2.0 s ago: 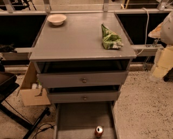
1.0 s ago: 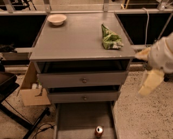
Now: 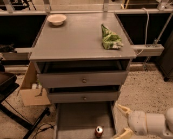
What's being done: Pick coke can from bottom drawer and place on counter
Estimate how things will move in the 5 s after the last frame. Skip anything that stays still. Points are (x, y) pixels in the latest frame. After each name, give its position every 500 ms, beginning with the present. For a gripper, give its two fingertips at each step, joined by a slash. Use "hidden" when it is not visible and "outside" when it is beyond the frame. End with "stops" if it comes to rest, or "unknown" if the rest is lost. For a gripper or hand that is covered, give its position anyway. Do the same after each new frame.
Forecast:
robot gripper with yellow fingers: (116, 106)/(111, 138) (114, 111)/(111, 138) (109, 108)/(107, 137) (103, 105)/(101, 133) (103, 104)/(101, 130) (104, 105)/(103, 131) (107, 108)/(107, 135) (108, 113)/(109, 138) (107, 117)/(109, 138) (104, 119)/(106, 138) (101, 121)/(103, 138)

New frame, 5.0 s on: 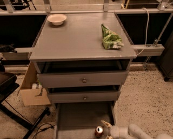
red coke can: (99, 132) (98, 132) (97, 133) (97, 133) (98, 132) (106, 128) (111, 120) (118, 103) (122, 94) (111, 78) (96, 53)
robot gripper with yellow fingers: (101, 121)/(103, 138) (95, 122)/(96, 138) (91, 125)/(91, 138) (92, 125)/(91, 137) (93, 124)/(93, 134) (101, 118)/(101, 129) (105, 110)/(106, 120) (111, 92)/(112, 102) (114, 82)/(115, 92) (103, 65)/(102, 75) (88, 37)/(83, 46)

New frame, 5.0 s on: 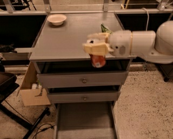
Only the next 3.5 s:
red coke can: (96, 53) (85, 30) (72, 19) (72, 31) (72, 36) (72, 36) stops
robot gripper with yellow fingers: (88, 37)/(83, 46) (77, 12)/(71, 19) (67, 3)/(62, 7) (67, 18)/(62, 21) (68, 24)/(63, 28) (68, 25)/(62, 28) (68, 24)/(62, 29) (70, 19)/(58, 26)

